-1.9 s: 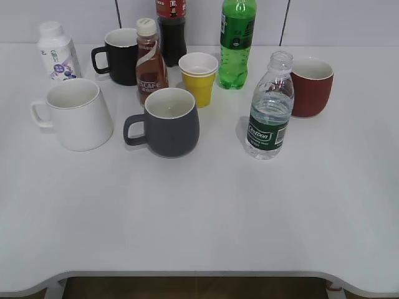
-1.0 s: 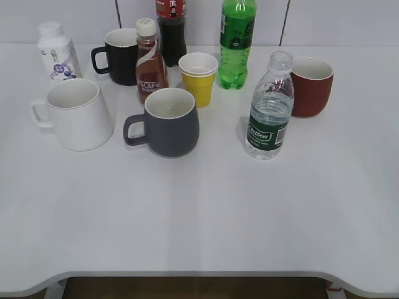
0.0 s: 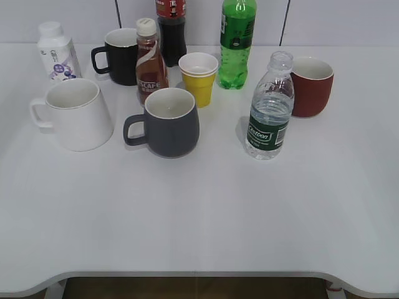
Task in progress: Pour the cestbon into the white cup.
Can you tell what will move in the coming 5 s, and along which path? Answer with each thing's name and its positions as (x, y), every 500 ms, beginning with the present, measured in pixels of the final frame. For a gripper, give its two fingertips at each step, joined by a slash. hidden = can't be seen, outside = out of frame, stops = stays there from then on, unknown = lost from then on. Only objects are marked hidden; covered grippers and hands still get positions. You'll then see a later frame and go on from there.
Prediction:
white mug: (76, 115) (76, 115) (76, 115) (75, 113) (79, 112) (76, 100) (62, 80) (58, 79) (68, 88) (82, 99) (132, 126)
clear Cestbon water bottle: (270, 108) (270, 108) (270, 108) (270, 108) (270, 108) (270, 108) (270, 108) (270, 108) (271, 108) (271, 105) (248, 70)
robot's left gripper: outside outside (16, 135)/(34, 137) (19, 108)/(38, 109) (44, 96)/(53, 97) (49, 80)/(51, 81) (23, 54)/(25, 54) (23, 52)/(25, 53) (30, 55)/(32, 56) (55, 68)/(57, 69) (121, 90)/(123, 91)
robot's right gripper: outside outside outside outside outside outside outside outside (303, 125)/(348, 113) (249, 117)/(277, 114) (233, 91)/(253, 69)

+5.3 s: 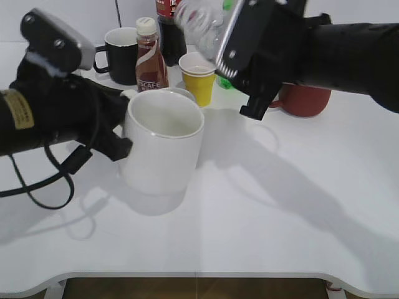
white mug: (160, 141) (161, 136) (157, 134) (156, 132) (152, 131) (128, 117) (104, 104) (89, 101) (88, 114) (88, 120) (88, 120)
clear Cestbon water bottle: (236, 50) (228, 44) (226, 21) (229, 18) (233, 28) (264, 41) (294, 53) (313, 62) (310, 63) (297, 82) (285, 101)
robot's left gripper: (135, 101)/(137, 103) (132, 92)/(134, 93) (128, 95)/(129, 97) (125, 92)/(127, 94) (125, 93)/(127, 94) (79, 36)/(81, 37) (38, 39)/(40, 40) (65, 89)/(66, 90) (59, 108)/(63, 108) (46, 136)/(61, 138) (27, 121)/(44, 124)
robot's right gripper: (223, 69)/(235, 37) (221, 70)/(219, 34) (220, 21)/outside (223, 14)/outside (219, 42)/(222, 3) (231, 40)/(258, 28) (291, 68)/(315, 61) (285, 83)/(308, 75) (282, 81)/(304, 73) (272, 100)/(293, 93) (257, 120)/(282, 107)

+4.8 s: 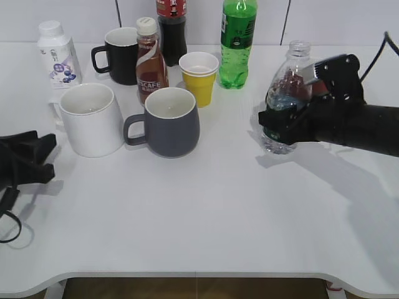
robot's left gripper: (37, 138)/(53, 141) (5, 107)/(23, 111) outside stops
robot's right gripper: (263, 118)/(283, 111) (263, 79)/(293, 63) outside outside outside outside stops

